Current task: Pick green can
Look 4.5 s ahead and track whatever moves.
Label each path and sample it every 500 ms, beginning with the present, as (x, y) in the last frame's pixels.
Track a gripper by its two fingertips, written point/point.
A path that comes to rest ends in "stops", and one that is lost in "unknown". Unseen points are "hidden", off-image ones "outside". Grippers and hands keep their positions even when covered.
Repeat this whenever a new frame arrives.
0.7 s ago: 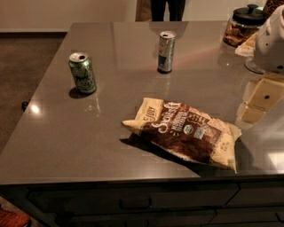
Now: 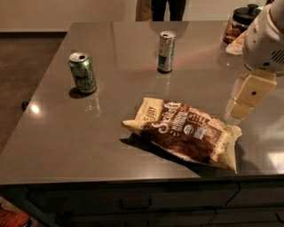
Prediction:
robot gripper: (230, 121)/(228, 50) (192, 114)/(198, 51) (154, 107)/(167, 53) (118, 101)/(138, 55) (90, 96)/(111, 55) (78, 94)/(99, 55) (71, 92)/(92, 54) (67, 88)/(88, 52) (70, 80)/(84, 55) (73, 74)/(82, 58)

